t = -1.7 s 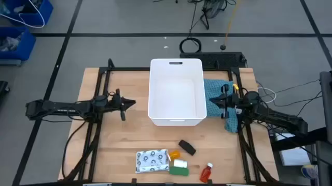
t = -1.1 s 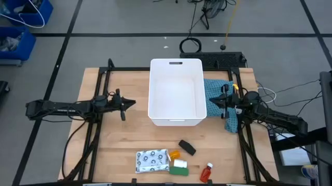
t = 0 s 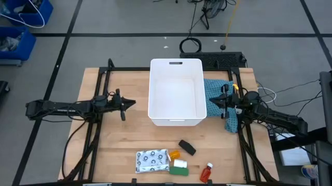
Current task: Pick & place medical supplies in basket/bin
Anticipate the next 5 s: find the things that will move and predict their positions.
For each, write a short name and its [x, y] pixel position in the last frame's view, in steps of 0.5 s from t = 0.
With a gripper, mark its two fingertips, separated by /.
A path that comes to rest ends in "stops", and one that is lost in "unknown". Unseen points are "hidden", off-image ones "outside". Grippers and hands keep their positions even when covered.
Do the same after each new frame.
robot's left gripper: [136, 101]/[136, 102] [136, 101]/[136, 102] [136, 101]/[136, 102] [136, 101]/[136, 102] [136, 100]/[136, 101] [137, 105]/[137, 106] [146, 117]/[146, 119] [147, 141]/[148, 150] [151, 162]/[150, 176] [148, 163]/[148, 178] [146, 158]/[145, 172]

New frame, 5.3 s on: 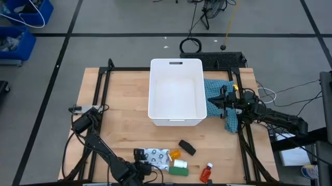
white patterned pouch: [153, 159] [154, 159] [151, 151] [145, 138] [153, 133] [162, 127] [152, 105] [142, 84] [165, 75] [183, 82] [186, 91]
robot's left gripper: [146, 159]/[145, 169] [146, 167]/[145, 167] [142, 157]/[142, 157] [131, 145]/[131, 145] [132, 134]/[132, 134] [150, 120]/[150, 120] [128, 99]/[128, 99] [129, 92]/[129, 92] [152, 84]/[152, 84] [179, 87]/[179, 87] [172, 94]/[172, 94]

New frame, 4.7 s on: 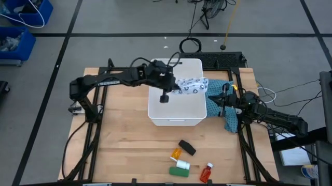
white patterned pouch: [190, 86] [184, 94] [178, 102] [177, 105] stops
robot's left gripper: [180, 88]/[180, 88] [172, 96]/[172, 96] [170, 104]/[170, 104] [170, 110]/[170, 111] [168, 94]/[167, 101] [138, 99]/[138, 100] [142, 108]/[142, 108] [139, 107]/[139, 109] stops
robot's right gripper: [208, 97]/[208, 97] [208, 98]/[208, 98] [208, 98]/[208, 98] [208, 98]/[208, 98] [207, 98]/[207, 98] [207, 98]/[207, 98] [208, 97]/[208, 97] [214, 99]/[214, 99] [197, 128]/[197, 128] [190, 148]/[190, 146] [191, 151]/[194, 143]

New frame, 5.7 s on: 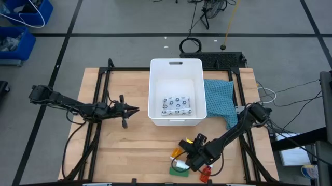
black bandage roll: [187, 147] [187, 147] [182, 143] [183, 123] [185, 103] [186, 87] [185, 82] [179, 79] [177, 81] [177, 86] [176, 90]
robot's right gripper: [188, 153]/[191, 145] [189, 150]/[190, 148] [186, 143]/[186, 141] [192, 119]/[192, 116] [191, 103]/[192, 100] [187, 88]/[188, 86] [187, 86]/[187, 83] [182, 79]/[182, 77] [180, 82]/[180, 80] [179, 86]/[179, 84] [180, 90]/[179, 89]

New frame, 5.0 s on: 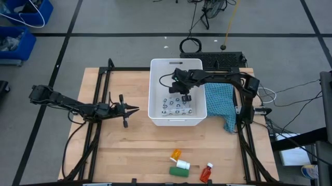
robot's left gripper: [139, 108]/[139, 109] [139, 108]/[139, 110] [139, 108]/[139, 110] [139, 108]/[139, 110] [139, 108]/[139, 110] [139, 108]/[139, 109] [139, 107]/[139, 109] [139, 107]/[139, 109] [140, 111]/[140, 113] [146, 123]/[146, 123] [165, 159]/[165, 160]
robot's right gripper: [180, 90]/[179, 89] [181, 91]/[181, 89] [181, 90]/[182, 86] [182, 88]/[182, 81] [190, 76]/[190, 75] [208, 88]/[208, 88] [212, 101]/[212, 101] [211, 112]/[211, 112] [206, 116]/[206, 116] stops

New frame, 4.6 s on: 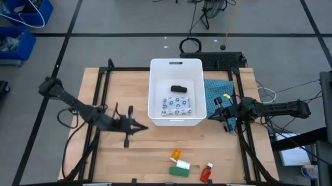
green bandage roll: [179, 172] [179, 172] [179, 172] [179, 172] [179, 172] [179, 172] [179, 172] [173, 162] [162, 145] [142, 114] [132, 106]
white pill bottle: [183, 165] [183, 165] [183, 165] [183, 165] [183, 164] [184, 163] [184, 160] [186, 163] [188, 168] [192, 174] [192, 176]
robot's left gripper: [149, 129]/[149, 129] [170, 165]/[170, 165] [183, 172]/[183, 179] [179, 172]/[179, 184] [179, 169]/[179, 180] [177, 167]/[177, 178] [177, 169]/[176, 176] [174, 167]/[173, 169] [160, 142]/[160, 145] [141, 111]/[141, 114] [133, 106]/[133, 109]

